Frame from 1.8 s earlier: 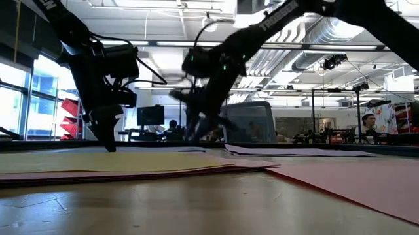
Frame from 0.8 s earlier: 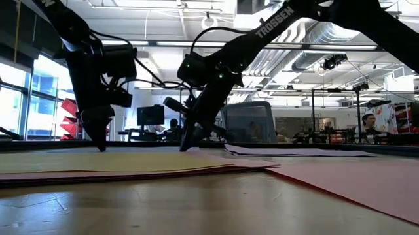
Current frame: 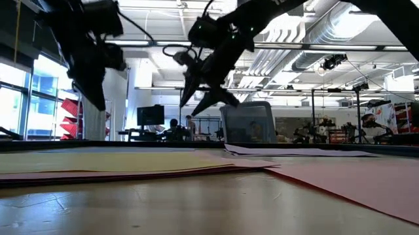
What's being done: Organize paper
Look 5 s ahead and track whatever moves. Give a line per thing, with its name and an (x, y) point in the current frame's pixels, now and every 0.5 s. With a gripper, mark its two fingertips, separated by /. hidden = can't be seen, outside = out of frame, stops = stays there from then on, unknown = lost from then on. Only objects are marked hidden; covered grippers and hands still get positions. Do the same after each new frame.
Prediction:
yellow paper sheet: (98, 163) (98, 163) (98, 163) (98, 163) (100, 150) (104, 126) (107, 96) (197, 62) (208, 67) (193, 82) (156, 163)
robot's left gripper: (103, 109)/(103, 109) (73, 97)/(73, 97) (50, 80)/(50, 80) (44, 142)/(44, 142) (38, 167)/(38, 167) (36, 154)/(36, 154) (80, 66)/(80, 66) (91, 72)/(91, 72) (77, 157)/(77, 157) (66, 159)/(66, 159) (64, 157)/(64, 157)
robot's right gripper: (180, 108)/(191, 115) (172, 93)/(187, 104) (183, 102)/(216, 119) (169, 146)/(203, 158) (134, 139)/(167, 160) (146, 149)/(155, 154) (175, 97)/(175, 97) (317, 33)/(317, 33) outside (281, 82)/(281, 82) (145, 191)/(145, 191)

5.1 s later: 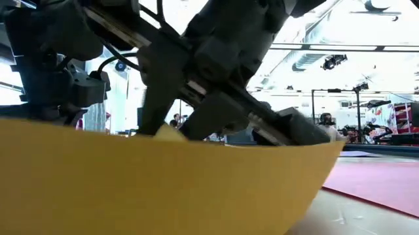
yellow paper sheet: (147, 183) (105, 104) (88, 78) (85, 88) (82, 88) (63, 105) (62, 164) (69, 196) stops
pink paper sheet: hidden hidden (101, 156) (97, 156) (94, 156) (93, 155) stops
robot's left gripper: (64, 157)/(64, 157) (64, 157)/(64, 157) (63, 155)/(63, 155) (55, 112)/(55, 112) outside outside outside outside outside outside outside
robot's right gripper: (130, 199)/(130, 199) (85, 174)/(139, 209) (123, 108)/(173, 139) (138, 144)/(168, 162) (130, 157)/(150, 171) (124, 137)/(148, 153) (179, 92)/(209, 110) outside outside outside outside

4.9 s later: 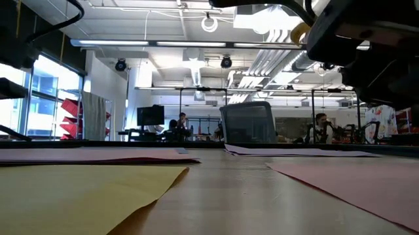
pink paper sheet: (90, 155) (90, 155) (91, 155) (93, 155) (95, 155) (93, 153) (87, 138) (84, 127) (82, 127) (85, 132) (93, 139)
robot's left gripper: outside (19, 111)/(19, 111) (76, 146)/(76, 146) (87, 158)/(87, 158) (95, 125)/(95, 125) (52, 163)/(52, 163) (64, 161)/(64, 161) (62, 163)/(62, 163) (62, 163)/(62, 163) (70, 160)/(70, 160) (71, 159)/(71, 159)
robot's right gripper: outside (293, 81)/(297, 83) (167, 96)/(187, 110) (157, 114)/(179, 130) (170, 127)/(193, 140) (158, 150)/(182, 163) (133, 141)/(155, 158) (128, 111)/(149, 131) (134, 112)/(156, 131) (107, 112)/(136, 144) (90, 75)/(113, 112)

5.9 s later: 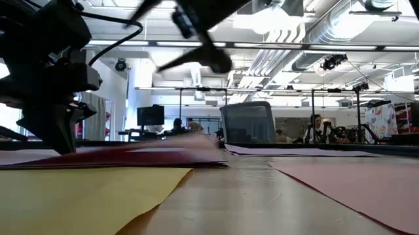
pink paper sheet: (108, 151) (106, 157) (106, 157) (106, 157) (104, 154) (94, 142) (88, 133) (98, 139) (92, 131) (96, 121) (109, 138)
robot's right gripper: (127, 32)/(156, 71) (185, 109)/(222, 132) (174, 129)/(210, 155) (163, 126)/(198, 155) (177, 132)/(216, 157) (155, 118)/(191, 148) (128, 116)/(154, 150) (121, 102)/(145, 137) (108, 77)/(129, 115) (125, 81)/(148, 115) (134, 93)/(159, 124)

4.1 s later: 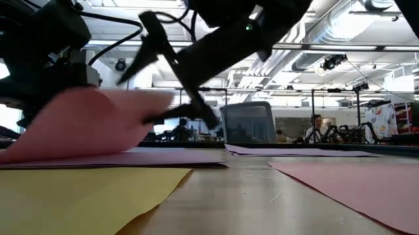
pink paper sheet: (88, 127) (98, 119) (111, 142) (195, 143) (278, 143) (347, 162) (369, 174) (367, 172) (363, 158) (358, 160) (354, 176)
pink paper sheet: (367, 187) (367, 187) (367, 187) hidden hidden (367, 187) (367, 187) (361, 190) (349, 194) (344, 195) (344, 195)
robot's left gripper: (67, 161)/(67, 161) (68, 161)/(68, 161) (68, 161)/(68, 161) (85, 120)/(85, 120) (122, 48)/(122, 48) (122, 52)/(122, 52) (129, 45)/(129, 45) (163, 41)/(163, 41) (175, 71)/(175, 71) (176, 75)/(176, 75) (176, 75)/(176, 75)
robot's right gripper: (119, 87)/(142, 123) (129, 84)/(153, 116) (137, 100)/(159, 126) (156, 117)/(156, 117) (271, 14)/(271, 14) outside outside outside (409, 76)/(409, 76) outside outside

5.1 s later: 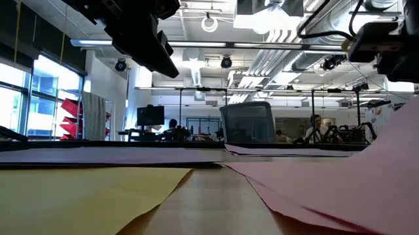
pink paper sheet: (354, 180) (352, 182) (351, 185) (346, 188) (342, 191) (340, 192) (333, 191) (324, 189) (322, 188) (324, 188) (333, 188)
pink paper sheet: (344, 195) (343, 195) (343, 195) (341, 195) (340, 195) (340, 195) (332, 192) (321, 189) (318, 188) (321, 189) (331, 189)
robot's left gripper: (177, 74)/(177, 74) (189, 77)/(189, 77) (190, 149)/(190, 149) (200, 134)/(200, 134) (198, 165)/(198, 165) (203, 178)/(203, 178) (212, 181)/(212, 181) (216, 154)/(216, 154) (268, 107)/(268, 107) (241, 139)/(241, 139) (238, 139)/(238, 139)

